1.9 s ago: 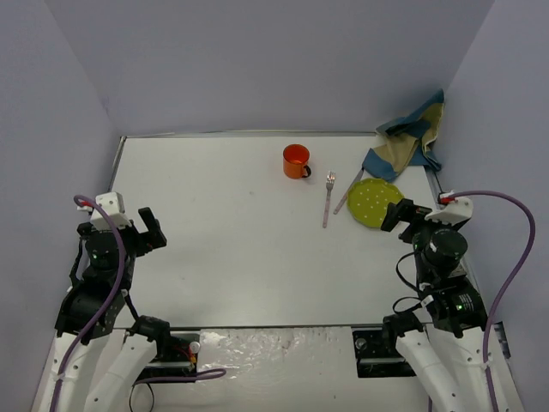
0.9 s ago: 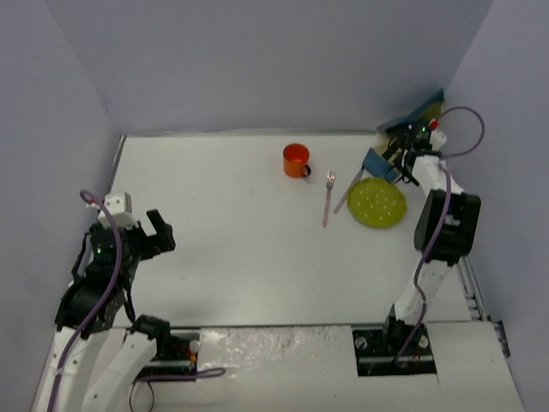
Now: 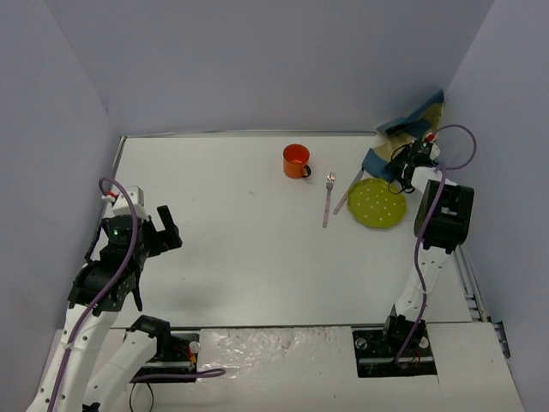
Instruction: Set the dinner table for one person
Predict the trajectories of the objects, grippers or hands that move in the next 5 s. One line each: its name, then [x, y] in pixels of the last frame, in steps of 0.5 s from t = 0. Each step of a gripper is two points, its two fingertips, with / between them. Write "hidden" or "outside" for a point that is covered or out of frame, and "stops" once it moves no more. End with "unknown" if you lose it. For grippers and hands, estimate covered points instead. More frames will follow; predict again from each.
blue and tan placemat: [407, 142] [403, 143] [376, 168] [286, 242] [257, 267] [252, 269] [250, 270] [250, 270] [250, 269] [241, 264] [232, 259]
robot's left gripper: [142, 237]/[175, 229] [141, 234]/[174, 226] [131, 221]/[166, 212] [107, 247]/[143, 233] [119, 254]/[154, 242] [182, 230]/[213, 230] [239, 248]/[265, 258] [252, 262]/[269, 269] [253, 267]/[265, 271] [245, 266]/[245, 266] [174, 201]/[175, 202]
robot's right gripper: [386, 168]/[394, 175] [395, 158]/[395, 158] [330, 101]/[330, 101] [200, 245]/[202, 244] [215, 248]/[236, 230] [275, 220]/[298, 213] [298, 221]/[322, 223] [300, 228]/[324, 230] [292, 239]/[315, 239] [296, 247]/[312, 247] [298, 245]/[311, 245]

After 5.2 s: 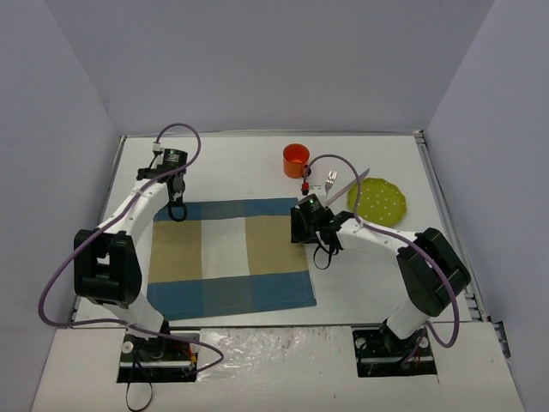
blue and tan placemat: [228, 257] [228, 257] [226, 254] [222, 227] [225, 221] [225, 221] [225, 220] stops
robot's left gripper: [146, 204]/[164, 204] [153, 240]/[183, 231] [170, 262]/[194, 247] [168, 241]/[188, 223] [170, 234]/[190, 215] [163, 229]/[188, 214] [172, 254]/[194, 236] [175, 251]/[195, 232] [153, 224]/[181, 210] [151, 241]/[181, 232] [149, 241]/[179, 233]
robot's right gripper: [294, 237]/[309, 237] [285, 234]/[300, 232] [286, 229]/[286, 229] [276, 196]/[276, 196] [270, 180]/[281, 176] [273, 215]/[284, 213] [277, 221]/[287, 220] [282, 217]/[293, 216] [331, 168]/[358, 176] [394, 203]/[414, 219] [388, 217]/[400, 228]

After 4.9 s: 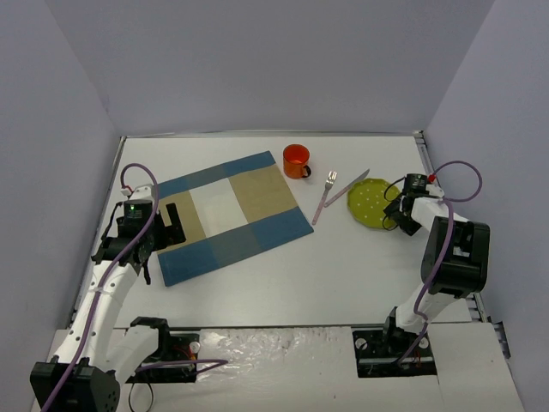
green dotted plate: [377, 203] [377, 203] [375, 203] [366, 198] [344, 180] [274, 175] [226, 203] [221, 206] stops
robot's left gripper: [149, 241]/[180, 233] [147, 241]/[177, 233] [146, 241]/[177, 233] [146, 241]/[177, 233] [140, 226]/[173, 217] [141, 227]/[173, 217] [138, 231]/[171, 221] [138, 236]/[170, 227] [139, 242]/[171, 232] [147, 247]/[178, 238] [147, 244]/[178, 236]
robot's right gripper: [390, 218]/[401, 228] [386, 220]/[394, 229] [389, 221]/[389, 221] [396, 217]/[396, 218] [379, 191]/[379, 191] [302, 172]/[303, 172] [250, 196]/[251, 196] [243, 201]/[244, 201] [239, 195]/[256, 197] [295, 154]/[318, 147] [302, 174]/[318, 165]

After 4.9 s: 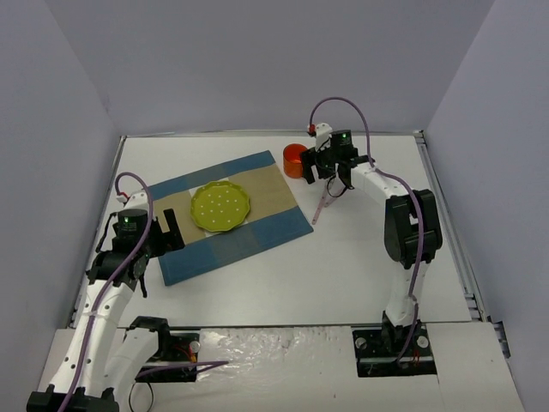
orange mug: [297, 161] [297, 161] [298, 160] [273, 156] [258, 155] [258, 161] stops
pink-handled knife: [347, 187] [347, 187] [347, 187] [347, 187] [347, 187] [347, 187] [347, 187] [347, 187] [347, 187] [355, 187] [320, 191]
robot's right gripper: [303, 174]/[321, 165] [303, 170]/[312, 164] [305, 166]/[306, 165] [279, 161]/[281, 159] [266, 159]/[267, 158] [266, 164]/[267, 163] [274, 171]/[286, 158] [327, 161]/[347, 164] [337, 192]/[350, 197] [354, 192]/[354, 192] [334, 185]/[335, 185]

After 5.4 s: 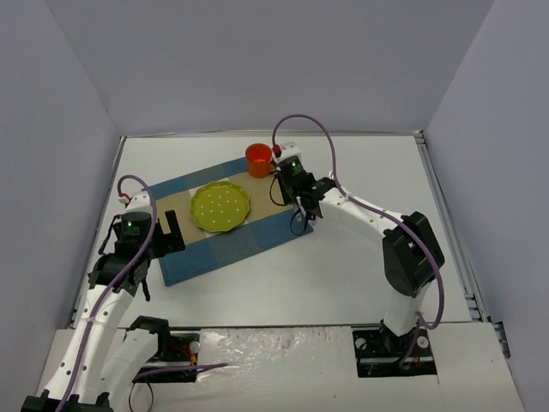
pink-handled knife: [292, 195] [274, 205] stops
pink-handled fork: [324, 197] [324, 197] [324, 197] [324, 197] [324, 197] [324, 197] [324, 197] [324, 197] [324, 197] [326, 198] [312, 195]
robot's left gripper: [146, 244]/[178, 237] [146, 244]/[178, 237] [145, 244]/[177, 236] [145, 244]/[177, 236] [145, 244]/[177, 236] [145, 244]/[177, 236] [145, 244]/[177, 237] [145, 245]/[177, 237] [146, 245]/[178, 238] [149, 245]/[180, 238] [177, 236]/[208, 232]
robot's right gripper: [288, 191]/[289, 191] [269, 208]/[270, 207] [267, 212]/[268, 212] [271, 208]/[272, 208] [272, 211]/[273, 211] [273, 211]/[273, 211] [271, 199]/[292, 193] [323, 180]/[344, 183] [322, 193]/[334, 195] [326, 192]/[327, 192] [318, 179]/[320, 179]

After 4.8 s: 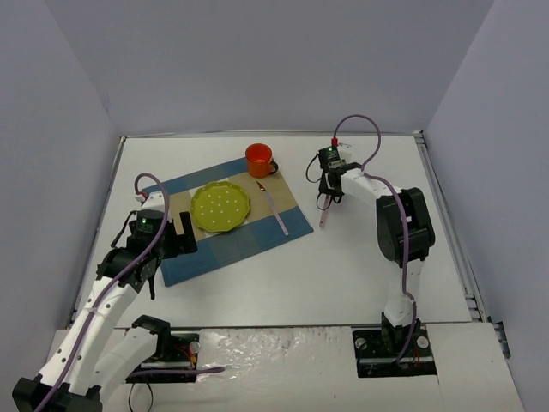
pink-handled fork: [328, 199] [288, 190] [274, 193] [274, 188] [274, 190] [274, 194] [259, 204] [217, 215] [173, 225] [178, 229] [178, 230]
robot's left gripper: [162, 244]/[193, 239] [225, 219]/[252, 217] [258, 213]/[277, 210] [269, 217]/[278, 215] [275, 215]/[279, 214] [277, 217]/[278, 217] [262, 228]/[263, 228] [206, 226]/[206, 226] [183, 238]/[184, 238] [184, 240]/[185, 240] [186, 244]/[186, 243]
robot's right gripper: [326, 191]/[327, 191] [279, 181]/[281, 181] [271, 183]/[272, 183] [271, 182]/[273, 182] [272, 184]/[273, 184] [271, 186]/[273, 186] [261, 182]/[289, 188] [306, 167]/[335, 173] [305, 192]/[333, 193] [304, 196]/[331, 195] [304, 198]/[331, 197]

